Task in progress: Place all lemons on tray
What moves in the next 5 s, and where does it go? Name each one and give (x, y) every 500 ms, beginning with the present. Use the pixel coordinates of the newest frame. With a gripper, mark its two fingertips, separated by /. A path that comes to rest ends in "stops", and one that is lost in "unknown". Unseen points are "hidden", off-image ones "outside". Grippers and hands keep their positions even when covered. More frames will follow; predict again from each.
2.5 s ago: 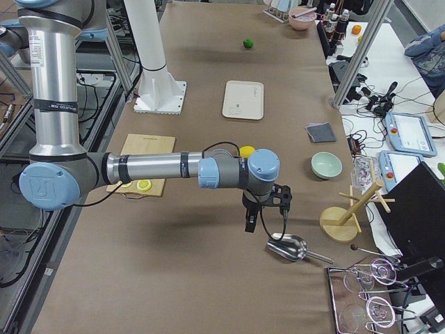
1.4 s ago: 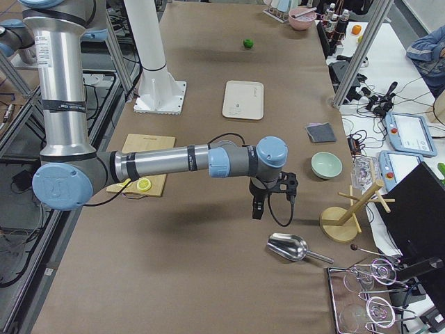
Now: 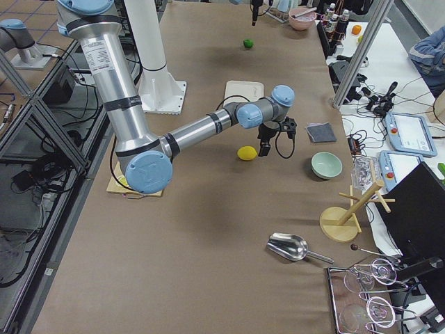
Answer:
yellow lemon: (247, 153) (247, 153) (247, 153) (247, 153) (247, 152) (252, 142) (251, 129) (249, 116) (246, 107) (244, 108) (243, 109)
right gripper: (262, 156)/(264, 154) (259, 157)/(260, 153) (256, 158)/(257, 151) (253, 160)/(254, 151) (251, 161)/(252, 149) (254, 149)/(255, 138) (253, 136)/(254, 126) (251, 123)/(251, 113) (249, 114)/(250, 104) stops
left gripper: (253, 26)/(254, 24) (253, 30)/(254, 28) (254, 34)/(254, 33) (254, 37)/(255, 35) (254, 40)/(255, 37) (250, 45)/(252, 41) (249, 47)/(250, 42) (247, 47)/(249, 42) (246, 47)/(248, 41) stops

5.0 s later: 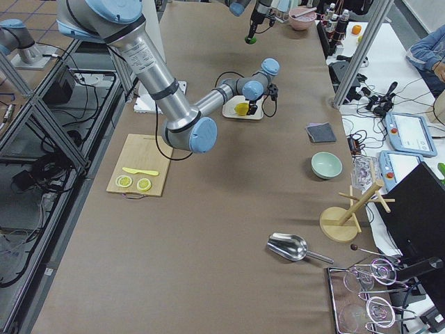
green lemon: (250, 40) (246, 60) (242, 79) (240, 89) stops
right gripper: (249, 115)/(250, 104) (253, 128)/(254, 119) (257, 141)/(258, 135) (261, 158)/(262, 153) (265, 178)/(266, 174) (270, 197)/(270, 194) (268, 211)/(268, 208) (266, 225)/(267, 221) (264, 239)/(265, 235) (249, 243)/(251, 240) (239, 246)/(240, 243)
left gripper: (249, 42)/(250, 37) (244, 62)/(246, 57) (239, 82)/(241, 77) (239, 86)/(241, 82) (243, 76)/(244, 72) (247, 66)/(248, 63) outside outside outside outside outside

